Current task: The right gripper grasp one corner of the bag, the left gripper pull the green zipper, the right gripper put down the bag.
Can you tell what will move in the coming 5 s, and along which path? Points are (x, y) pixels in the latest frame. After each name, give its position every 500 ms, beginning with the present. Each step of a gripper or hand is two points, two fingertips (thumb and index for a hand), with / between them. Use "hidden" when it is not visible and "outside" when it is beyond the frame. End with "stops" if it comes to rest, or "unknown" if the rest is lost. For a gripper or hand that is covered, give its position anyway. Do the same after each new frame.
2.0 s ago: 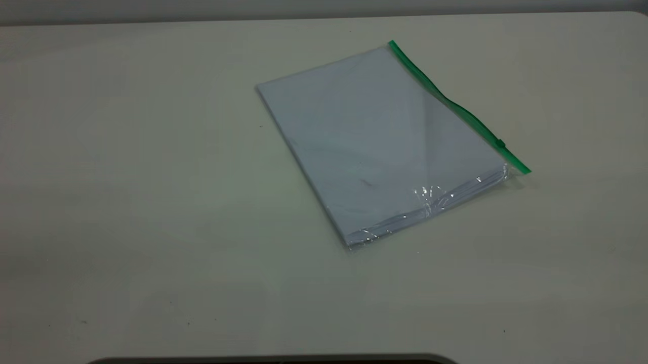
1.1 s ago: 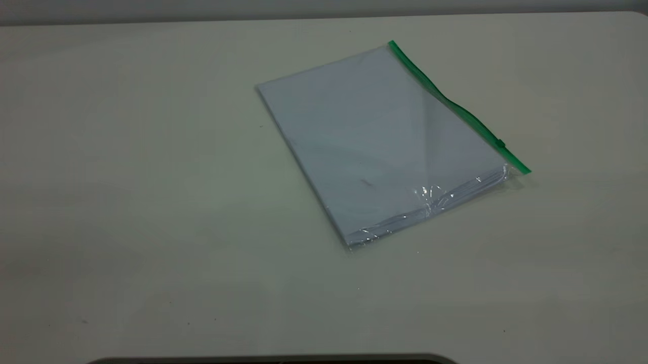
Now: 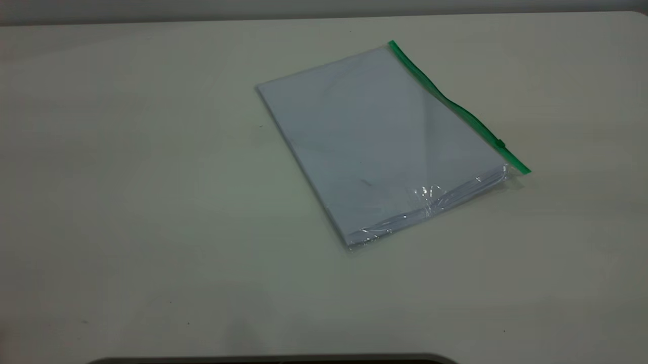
green zipper slider: (500, 144) (500, 144) (500, 144) hidden hidden (500, 144) (500, 144) (500, 144) hidden hidden (494, 124)
robot's right gripper: outside outside (524, 88)/(561, 103) (466, 157)/(497, 173) (483, 144)/(511, 163) (508, 165)/(537, 183) (494, 167)/(520, 183) (481, 160)/(503, 178) (479, 154)/(498, 169) (464, 161)/(483, 174) (470, 155)/(474, 158)

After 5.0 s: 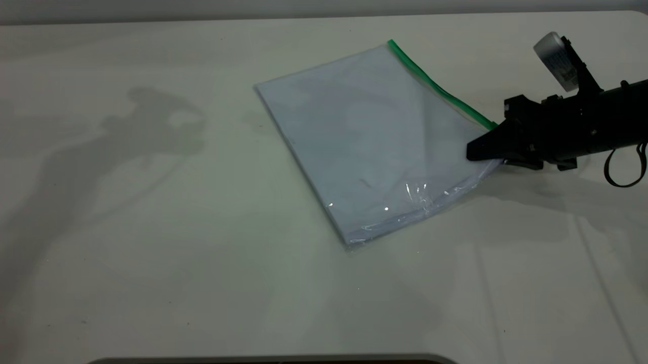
clear document bag with green zipper: (383, 138) (400, 91) (389, 73) (334, 73) (327, 74) (331, 94) (330, 99) (328, 99) (326, 99) (324, 99) (321, 99)
green zipper slider: (494, 124) (507, 30) hidden hidden hidden (410, 4) (408, 3) (406, 3) (404, 2) stops
robot's left gripper: outside outside outside outside outside outside outside outside outside/(377, 7) outside/(391, 7) outside/(396, 10)
robot's right gripper: (470, 154)/(472, 155) (487, 66)/(488, 67) (454, 33)/(456, 32) (406, 19)/(407, 18) (398, 15)/(400, 14) (405, 45)/(406, 44) (403, 45)/(404, 45) (403, 45)/(404, 45) (403, 45)/(405, 44) (397, 46)/(398, 45) (393, 45)/(395, 44)

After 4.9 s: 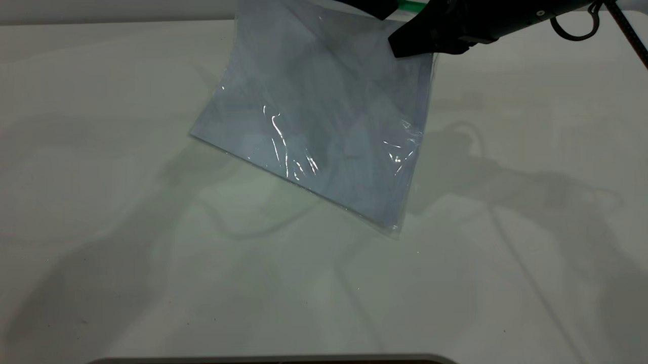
clear document bag with green zipper: (321, 99) (321, 99) (321, 99) (321, 99) (321, 99) (322, 99) (323, 99) (324, 101) (326, 103) (329, 103) (338, 101)
robot's left gripper: outside/(393, 13) outside outside/(398, 2) outside/(398, 10) (396, 2)/(395, 7) (368, 1)/(367, 5) outside/(393, 11) outside/(406, 19) outside/(419, 20) (423, 8)/(423, 11) (407, 2)/(407, 5)
robot's right gripper: (394, 45)/(395, 44) (393, 45)/(395, 44) (393, 45)/(395, 44) (393, 45)/(395, 44) (393, 44)/(395, 43) (396, 43)/(397, 42) (396, 43)/(397, 42) (397, 45)/(398, 44) (398, 47)/(399, 46) (400, 45)/(402, 45) (415, 36)/(417, 35)

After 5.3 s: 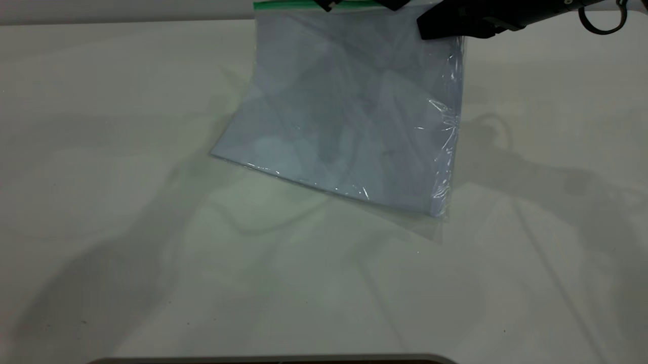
clear document bag with green zipper: (348, 100) (350, 96) (348, 95) (343, 95) (343, 99) (363, 106) (384, 147) stops
green zipper slider: hidden hidden hidden hidden hidden (246, 16) (314, 53) (320, 62) stops
robot's left gripper: outside/(400, 2) outside outside outside (222, 4)/(223, 7) (217, 6)/(218, 11) outside/(226, 10) outside outside outside outside
robot's right gripper: (424, 29)/(426, 28) (435, 23)/(436, 22) (436, 22)/(437, 21) (436, 21)/(437, 21) (436, 24)/(438, 23) (444, 26)/(446, 26) (446, 34)/(474, 31) outside outside outside outside

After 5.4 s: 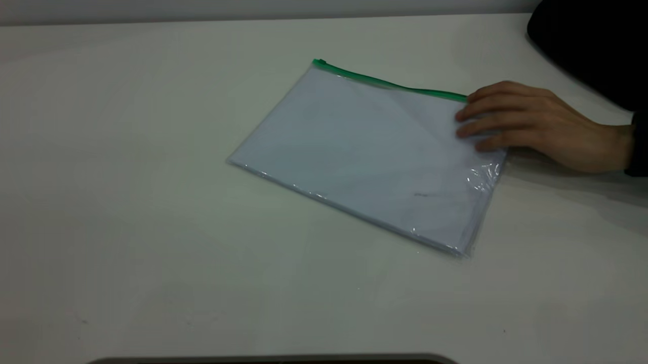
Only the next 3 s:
clear document bag with green zipper: (381, 152) (384, 154) (410, 128) (412, 126) (410, 122) (443, 183) (467, 168)
green zipper slider: (320, 62) (330, 62) (368, 53) (394, 63) (394, 64) (285, 148) (322, 117)
human hand: (500, 144)/(477, 148) (496, 147)/(479, 155) (503, 75)/(483, 87) (509, 53)/(468, 67) (511, 52)/(470, 62) (505, 66)/(486, 101) (545, 71)/(525, 101)

